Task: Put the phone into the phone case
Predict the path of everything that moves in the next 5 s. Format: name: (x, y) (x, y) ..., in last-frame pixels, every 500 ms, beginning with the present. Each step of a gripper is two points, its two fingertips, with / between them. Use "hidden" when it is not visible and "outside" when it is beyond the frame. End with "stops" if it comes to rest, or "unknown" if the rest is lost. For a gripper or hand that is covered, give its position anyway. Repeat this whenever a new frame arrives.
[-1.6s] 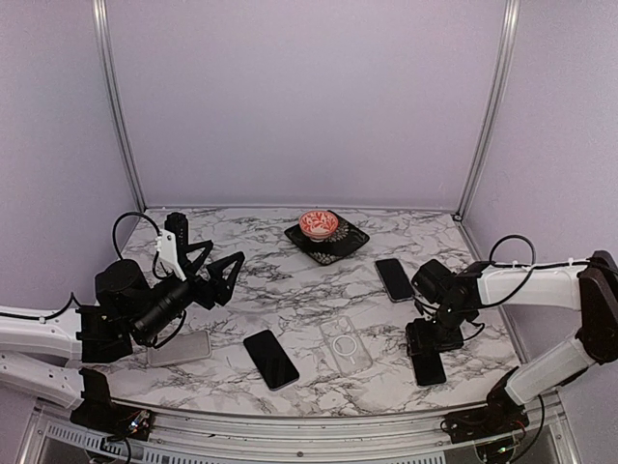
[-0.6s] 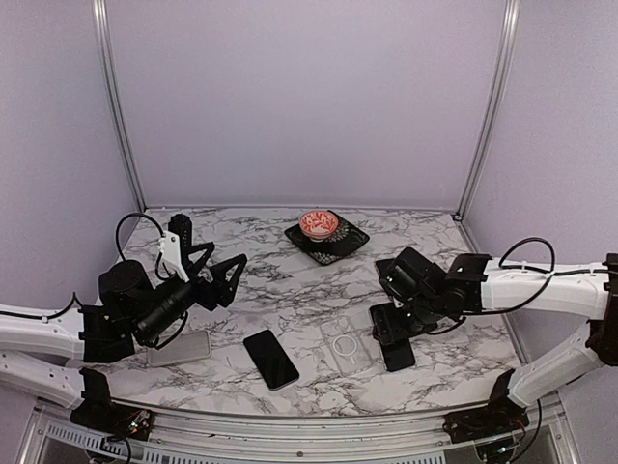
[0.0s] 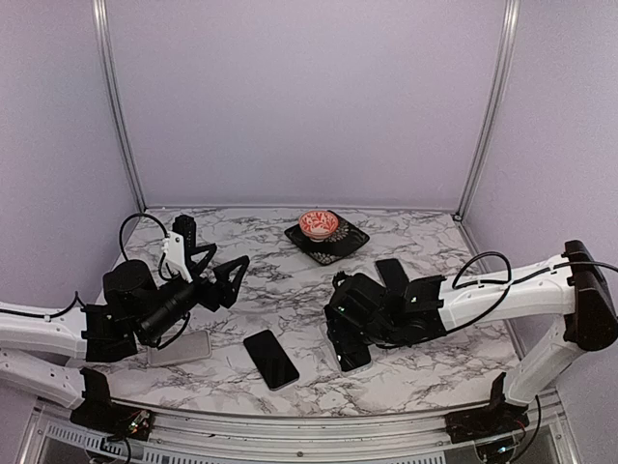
black phone: (348, 338) (347, 343) (347, 347) (349, 351) (350, 353) (350, 353) (345, 355) (346, 350) (347, 339) (342, 326) (342, 323)
clear case with white ring: (346, 345) (346, 346) (346, 347) (349, 351) (350, 353) (350, 353) (345, 355) (346, 350) (347, 339) (342, 326) (342, 323)
robot's left gripper: (216, 248)/(247, 260) (216, 246)/(248, 258) (216, 246)/(248, 258) (215, 246)/(248, 258) (213, 246)/(246, 257) (212, 248)/(246, 259) (212, 249)/(246, 260) (221, 254)/(255, 266) (279, 293)/(305, 297) (322, 297)/(329, 293) (326, 300)/(332, 299)
robot's right gripper: (330, 334)/(358, 324) (329, 337)/(357, 326) (329, 339)/(357, 329) (331, 345)/(360, 336) (329, 350)/(368, 337) (332, 359)/(369, 347) (328, 362)/(354, 351) (328, 361)/(355, 349) (330, 346)/(357, 334) (323, 329)/(351, 317) (323, 329)/(351, 316)

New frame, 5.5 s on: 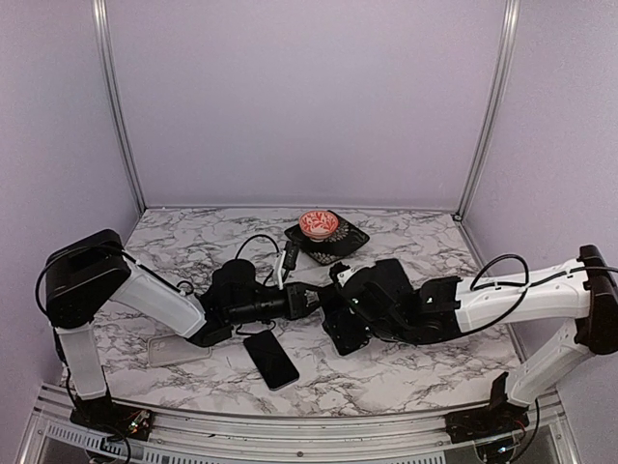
black phone: (343, 318) (340, 319) (339, 329) (338, 315) (338, 279) (336, 276) (326, 264) (326, 265) (327, 267) (329, 264) (335, 250)
clear case with white ring: (343, 318) (340, 318) (339, 327) (338, 313) (338, 277) (336, 274) (326, 263) (326, 265) (327, 266) (329, 264) (335, 250)
robot's left gripper: (331, 295)/(332, 295) (334, 294)/(335, 295) (332, 303)/(332, 306) (331, 283)/(331, 324) (334, 306)/(334, 308) (331, 302)/(331, 305) (325, 293)/(325, 296) (325, 294)/(325, 297) (326, 295)/(326, 298) (326, 297)/(327, 300) (286, 253)/(317, 285)
robot's right gripper: (325, 326)/(353, 311) (351, 317)/(377, 286) (345, 331)/(349, 305) (345, 317)/(345, 314) (343, 283)/(343, 279) (345, 310)/(346, 250) (340, 299)/(340, 297) (343, 306)/(345, 260) (344, 241)/(344, 239) (335, 279)/(336, 257) (342, 252)/(344, 251)

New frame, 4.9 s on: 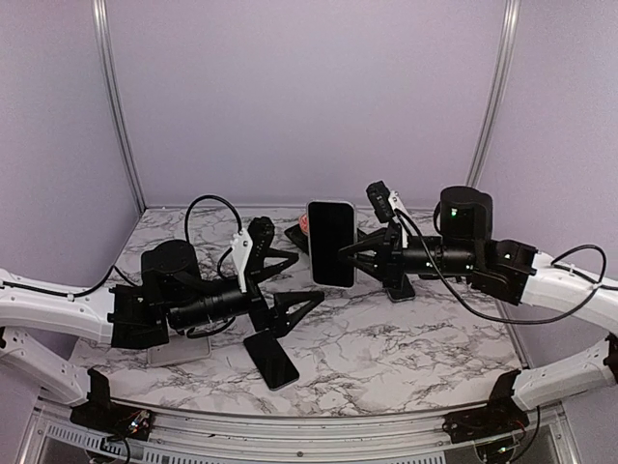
black phone: (332, 244) (352, 290) (356, 291) (358, 295) (358, 295) (358, 295) (358, 295) (358, 295) (358, 295) (358, 295) hidden
clear case with white ring: (332, 244) (352, 290) (356, 291) (358, 296) (358, 296) (358, 296) (358, 296) (358, 296) (358, 296) (358, 296) hidden
frosted pale phone case: (179, 348) (179, 348) (179, 348) (179, 348) (179, 348) (181, 347) (195, 334) (251, 317) (315, 360) (323, 362) (323, 362)
robot's left gripper: (298, 258)/(323, 296) (235, 239)/(274, 255) (230, 245)/(268, 258) (209, 275)/(247, 280) (192, 330)/(221, 332) (209, 336)/(221, 337) (221, 338)/(221, 338) (284, 308)/(284, 308) (341, 376)/(341, 376) (313, 319)/(331, 343) (232, 303)/(260, 314)
robot's right gripper: (340, 253)/(341, 252) (357, 294)/(358, 294) (360, 290)/(364, 291) (369, 287)/(381, 287) (355, 273)/(368, 270) (359, 277)/(373, 273) (360, 278)/(374, 274) (363, 270)/(377, 265) (365, 269)/(380, 264) (344, 300)/(359, 294) (326, 347)/(338, 341)

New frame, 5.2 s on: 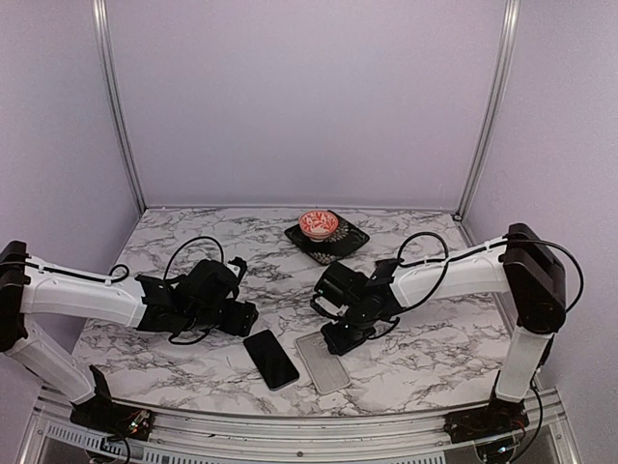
large black phone: (270, 360) (270, 360) (270, 360) (270, 360) (271, 360) (283, 364) (321, 381) (326, 386) (316, 378) (337, 332) (346, 327)
frosted pale phone case: (323, 362) (333, 355) (342, 349) (342, 349) (342, 349) (342, 349) (343, 349) stops
robot's left gripper: (228, 306)/(256, 316) (226, 307)/(254, 316) (223, 309)/(251, 318) (202, 303)/(235, 311) (197, 303)/(231, 310) (197, 304)/(231, 311) stops
robot's right gripper: (331, 351)/(336, 348) (340, 341)/(340, 341) (343, 332)/(352, 327) (263, 346)/(297, 324) (254, 368)/(286, 344) (264, 368)/(287, 350) (312, 394)/(335, 369) (314, 400)/(337, 372) (308, 392)/(327, 371) (319, 326)/(343, 308) (335, 335)/(359, 319)

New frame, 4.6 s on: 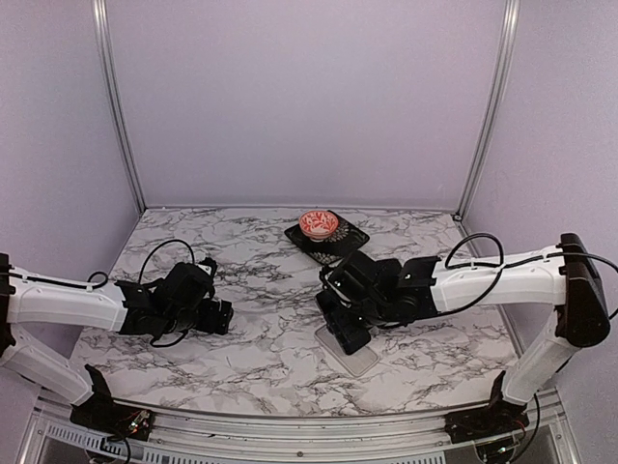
large black phone: (343, 321) (347, 328) (349, 335) (349, 339) (350, 341) (350, 345) (351, 347) (351, 347) (346, 342) (336, 332) (313, 306)
frosted pale phone case: (348, 349) (348, 349) (348, 349) (348, 349) (348, 349) (349, 348) (351, 348) (351, 348) (346, 343) (336, 332) (313, 306)
robot's left gripper: (197, 305)/(231, 313) (199, 306)/(233, 315) (201, 306)/(234, 315) (202, 305)/(236, 313) (202, 306)/(236, 314) (202, 307)/(236, 316) (202, 307)/(236, 316) (202, 307)/(236, 316) (202, 307)/(236, 316) (220, 298)/(252, 305) (264, 268)/(284, 265)
robot's right gripper: (329, 328)/(354, 311) (335, 336)/(359, 320) (335, 339)/(359, 324) (335, 345)/(359, 329) (338, 348)/(361, 331) (337, 353)/(360, 336) (336, 360)/(368, 338) (340, 364)/(372, 343) (341, 364)/(365, 348) (331, 353)/(356, 336) (290, 319)/(317, 299)

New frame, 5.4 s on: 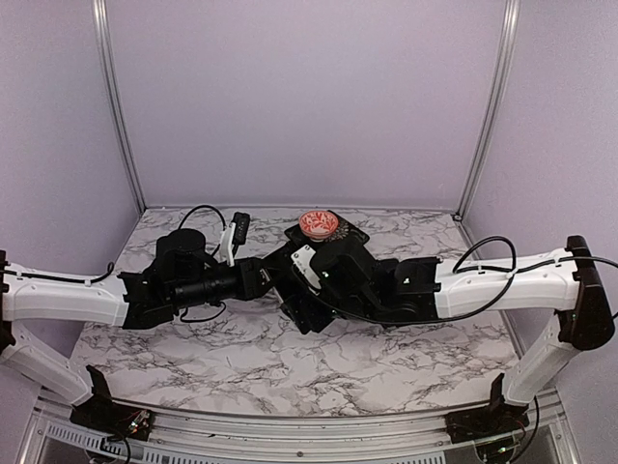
large black phone: (297, 285) (295, 291) (295, 301) (294, 306) (293, 310) (294, 316) (294, 317) (293, 314) (300, 310) (305, 305) (306, 303)
frosted pale phone case: (297, 285) (295, 290) (293, 299) (293, 303) (292, 307) (293, 313) (293, 315) (294, 314) (300, 309) (306, 305) (306, 303)
robot's left gripper: (279, 270)/(286, 270) (287, 271)/(288, 272) (284, 293)/(284, 296) (282, 293)/(282, 297) (281, 293)/(281, 297) (288, 306)/(289, 309) (289, 307)/(290, 310) (283, 284)/(288, 308) (211, 233)/(252, 250) (196, 232)/(238, 243) (208, 249)/(246, 263)
robot's right gripper: (283, 308)/(310, 286) (289, 307)/(322, 275) (313, 327)/(313, 298) (312, 334)/(309, 308) (313, 338)/(311, 297) (301, 295)/(300, 283) (310, 318)/(308, 269) (308, 309)/(308, 307) (313, 304)/(315, 304) (310, 301)/(315, 302) (315, 296)/(317, 297)

